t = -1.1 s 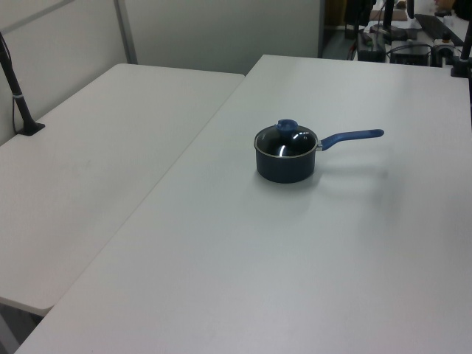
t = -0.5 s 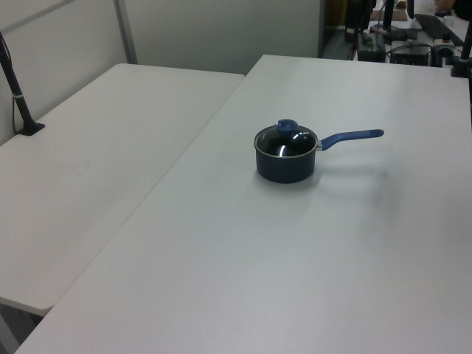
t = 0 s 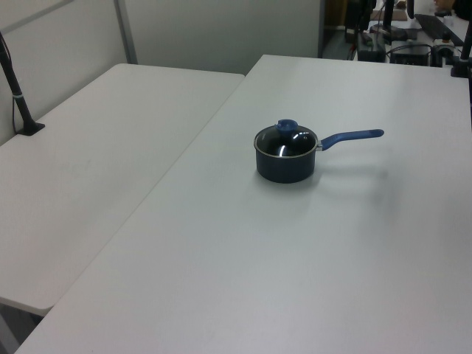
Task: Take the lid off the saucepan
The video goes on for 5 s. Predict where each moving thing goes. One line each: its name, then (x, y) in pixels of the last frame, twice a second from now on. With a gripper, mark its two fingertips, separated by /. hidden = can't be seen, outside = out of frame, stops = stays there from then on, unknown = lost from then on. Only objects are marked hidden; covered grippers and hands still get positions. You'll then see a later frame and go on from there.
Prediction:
glass lid with blue knob: (286, 139) (286, 139) (286, 139) (286, 139) (285, 139) (284, 134) (299, 112) (364, 84) (373, 121) (363, 139) (363, 139)
gripper: (363, 30)/(351, 43) (358, 34)/(347, 48) (322, 68)/(308, 80) (300, 112)/(281, 124) (295, 126)/(275, 139) (286, 129)/(274, 137) (303, 102)/(292, 111) (370, 76)/(366, 85) (375, 113)/(371, 123) (367, 131)/(362, 141) (367, 104)/(354, 118)

